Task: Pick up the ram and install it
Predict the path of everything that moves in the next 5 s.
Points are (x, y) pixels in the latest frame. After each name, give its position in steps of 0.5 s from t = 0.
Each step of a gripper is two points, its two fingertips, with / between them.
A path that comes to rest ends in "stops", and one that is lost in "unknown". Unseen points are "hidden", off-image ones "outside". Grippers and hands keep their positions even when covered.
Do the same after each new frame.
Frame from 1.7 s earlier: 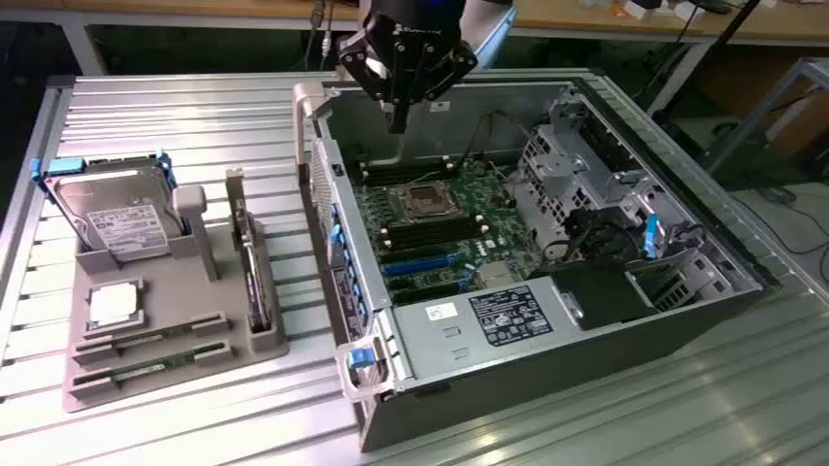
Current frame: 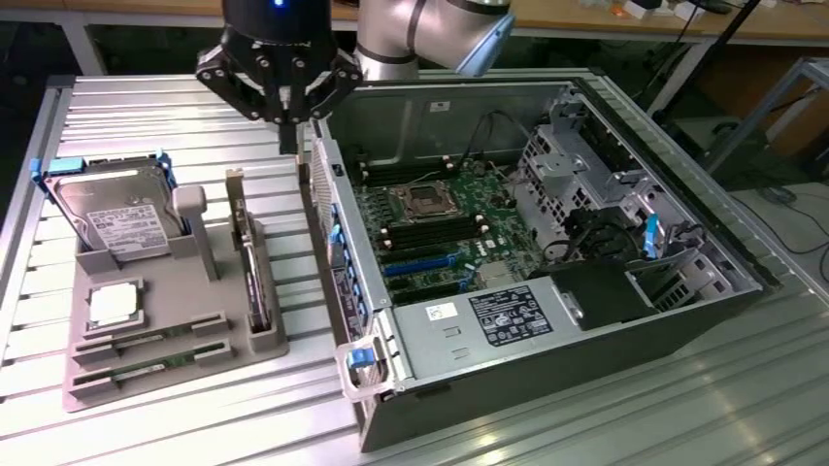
gripper: (291, 147)/(291, 147) (244, 159)/(244, 159) (208, 167)/(208, 167) (184, 190)/(183, 190) (143, 207)/(142, 207) (121, 216)/(120, 216) (121, 216)/(120, 216) (121, 216)/(120, 216) (120, 216)/(120, 216) (120, 220)/(120, 220) (122, 227)/(122, 227)

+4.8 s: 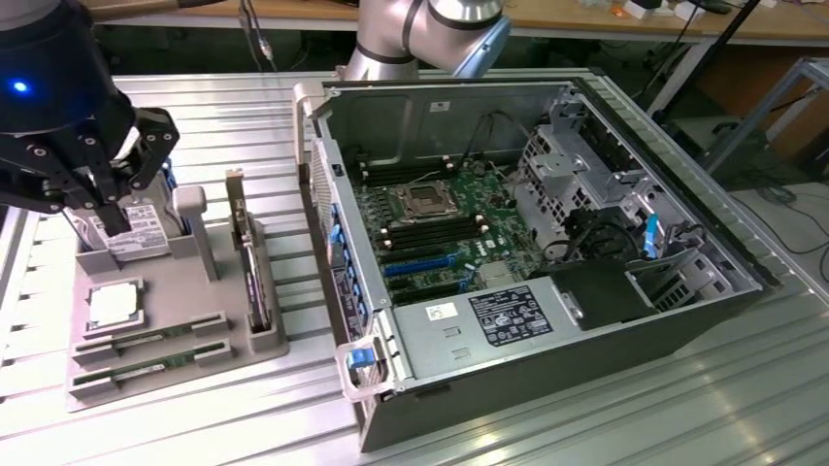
gripper: (121, 224)/(121, 224) (125, 234)/(124, 234) (141, 233)/(112, 250) (142, 237)/(114, 257) (142, 243)/(118, 264) (143, 247)/(121, 270) (143, 252)/(124, 275) (143, 259)/(128, 283) (143, 263)/(131, 287) (143, 268)/(135, 293) (143, 273)/(138, 297)

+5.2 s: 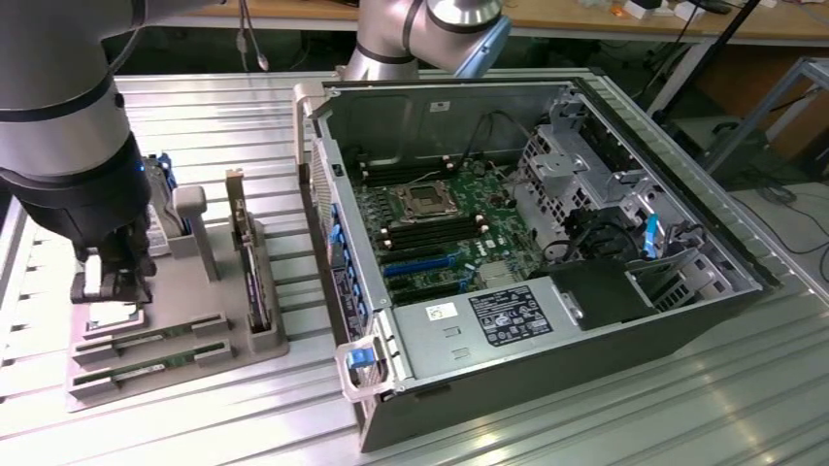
gripper: (142, 274)/(139, 298) (143, 291)/(141, 316) (146, 327)/(144, 354) (151, 333)/(149, 359) (156, 340)/(155, 366) (161, 346)/(160, 371) (161, 345)/(161, 370) (164, 349)/(163, 373) stops

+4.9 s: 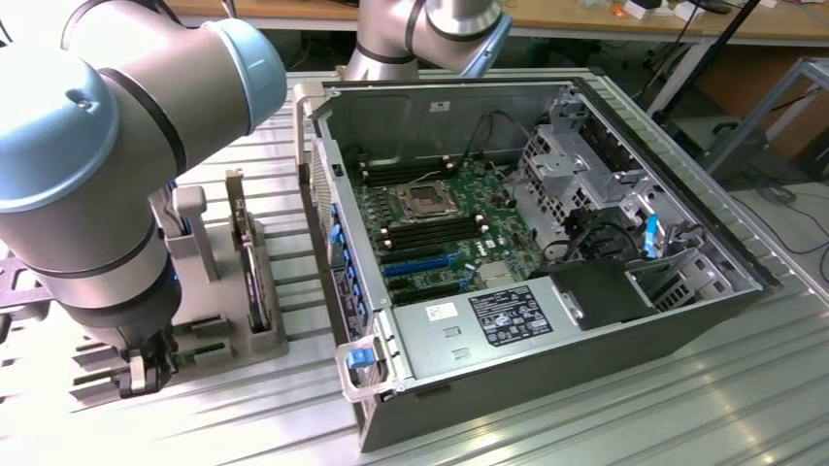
green RAM stick: (152, 366) (152, 365) (152, 364) (150, 362) (140, 351) (131, 340) (121, 330) (112, 316) (99, 293) (87, 269) (83, 249)
gripper: (165, 352)/(165, 370) (165, 354)/(165, 370) (165, 360)/(165, 364) (165, 360)/(165, 364) (162, 356)/(162, 360) (155, 345)/(155, 350) (143, 327)/(143, 332) (132, 311)/(132, 316) (118, 285)/(117, 290) (106, 265)/(106, 270) (95, 246)/(95, 251)

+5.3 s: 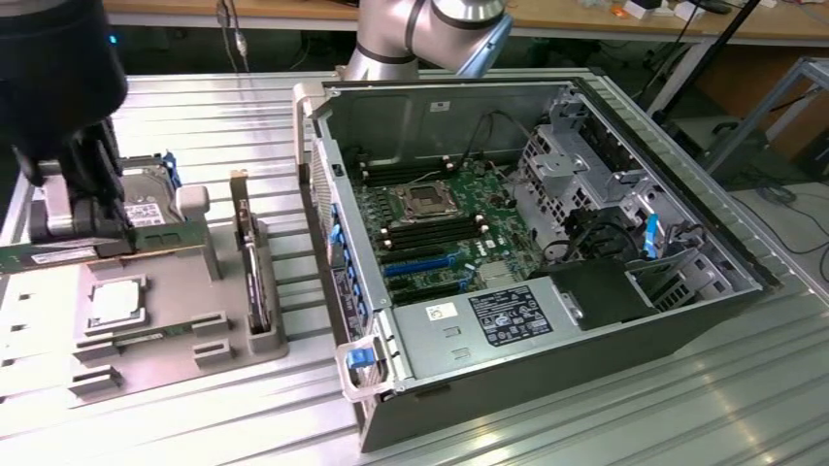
green RAM stick: (100, 247) (137, 242) (168, 231) (196, 216) (243, 202) (287, 193) (324, 187) (353, 183) (382, 178) (411, 173) (442, 167)
gripper: (118, 243)/(118, 248) (161, 237)/(161, 242) (196, 229)/(196, 234) (217, 212)/(218, 216) (262, 199)/(263, 202) (306, 191)/(307, 194) (341, 185)/(342, 189) (366, 182)/(367, 185) (390, 178)/(391, 181) (415, 174)/(416, 178) (448, 169)/(450, 172)

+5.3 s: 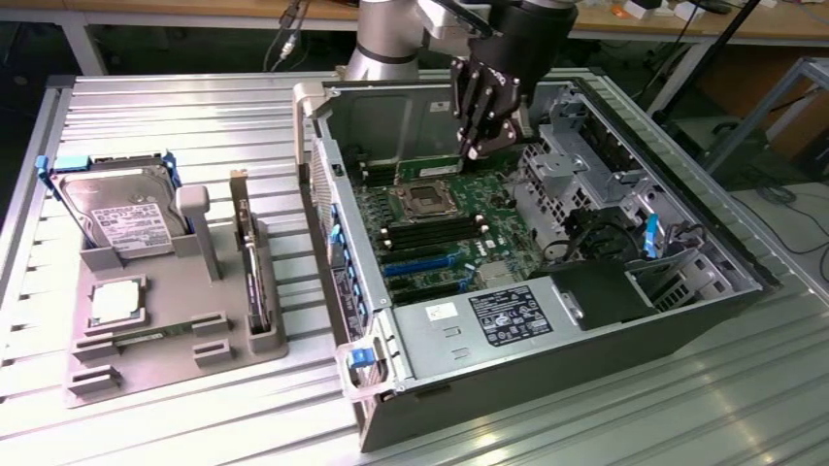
green RAM stick: (460, 163) (461, 157) (459, 151) (459, 150) (458, 152) (456, 159) (455, 167) (453, 175) (451, 182) (451, 188) (452, 193)
gripper: (462, 164)/(464, 167) (462, 159)/(464, 161) (460, 152)/(462, 155) (460, 152)/(462, 154) (460, 152)/(462, 154) (459, 154)/(461, 156) (456, 164)/(458, 166) (455, 173)/(457, 176) (454, 184)/(456, 187) (453, 191)/(455, 193) (458, 197)/(459, 199)

